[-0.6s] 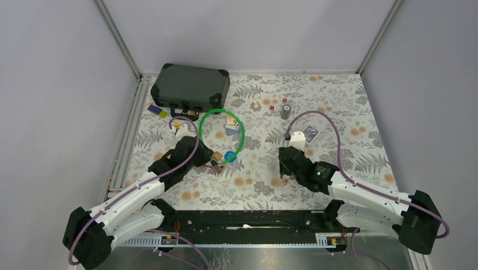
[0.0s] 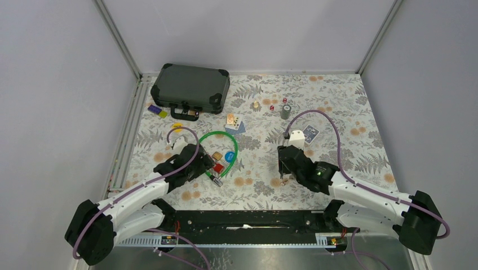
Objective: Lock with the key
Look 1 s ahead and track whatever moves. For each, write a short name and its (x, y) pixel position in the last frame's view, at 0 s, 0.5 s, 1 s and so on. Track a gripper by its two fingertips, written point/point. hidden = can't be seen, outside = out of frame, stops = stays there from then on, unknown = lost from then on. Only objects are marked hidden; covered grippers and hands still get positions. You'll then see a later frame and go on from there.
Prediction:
robot's left gripper: (199, 170)/(212, 161) (187, 154)/(203, 142) (164, 132)/(181, 118)
robot's right gripper: (280, 160)/(289, 158) (280, 149)/(292, 151) (298, 124)/(315, 132)

